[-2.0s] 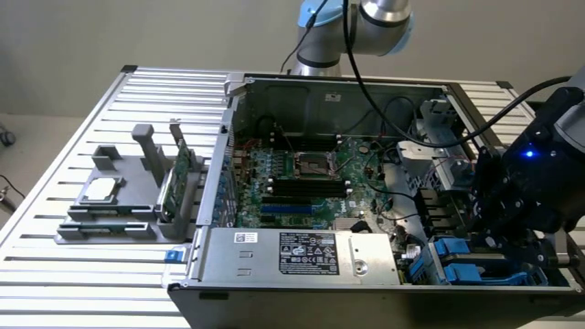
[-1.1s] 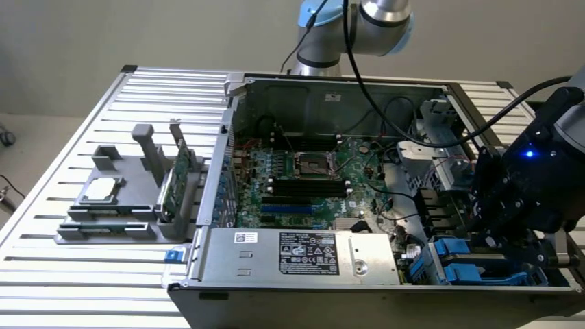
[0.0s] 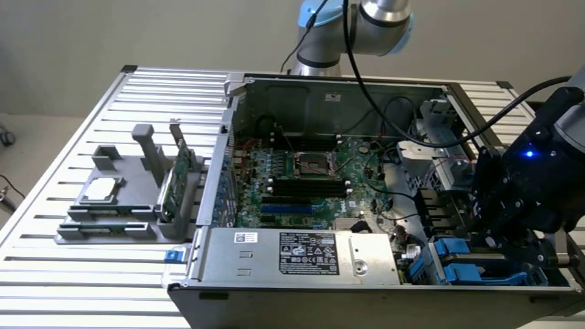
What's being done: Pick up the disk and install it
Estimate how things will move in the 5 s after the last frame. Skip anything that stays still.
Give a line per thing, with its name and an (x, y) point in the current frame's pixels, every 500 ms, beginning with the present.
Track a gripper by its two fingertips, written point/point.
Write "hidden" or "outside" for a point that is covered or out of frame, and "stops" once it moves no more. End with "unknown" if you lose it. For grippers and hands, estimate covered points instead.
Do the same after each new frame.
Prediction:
gripper: (482, 247)/(476, 235) (482, 247)/(476, 235) (476, 244)/(471, 232) (479, 229)/(473, 217) (484, 216)/(477, 204) (486, 216)/(480, 204) (487, 216)/(480, 204) (489, 215)/(483, 203) stops

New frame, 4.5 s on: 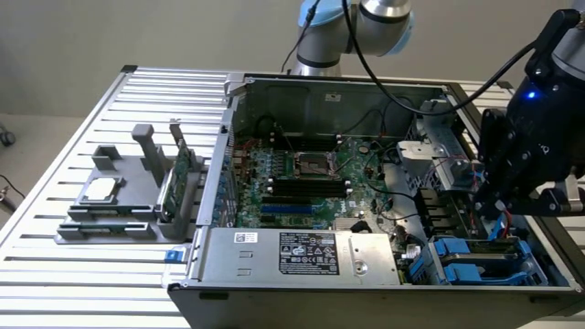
gripper: (491, 216)/(485, 204) (492, 218)/(486, 206) (492, 219)/(485, 207) (490, 216)/(487, 211) (489, 217)/(487, 211) (490, 220)/(487, 215) (490, 227)/(488, 222) (489, 230)/(486, 225) (488, 236)/(486, 231) (488, 241)/(485, 235) (487, 243)/(484, 237)

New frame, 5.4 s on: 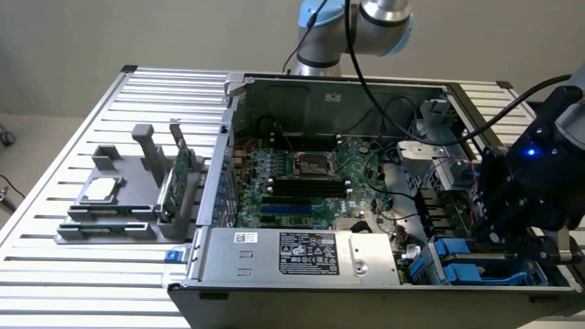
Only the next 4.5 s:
gripper: (486, 242)/(483, 237) (486, 243)/(483, 238) (486, 244)/(483, 238) (486, 245)/(483, 240) (485, 246)/(483, 241) (485, 247)/(482, 242) (485, 248)/(482, 243) (486, 249)/(483, 240) (479, 250)/(474, 237) (471, 247)/(466, 235)

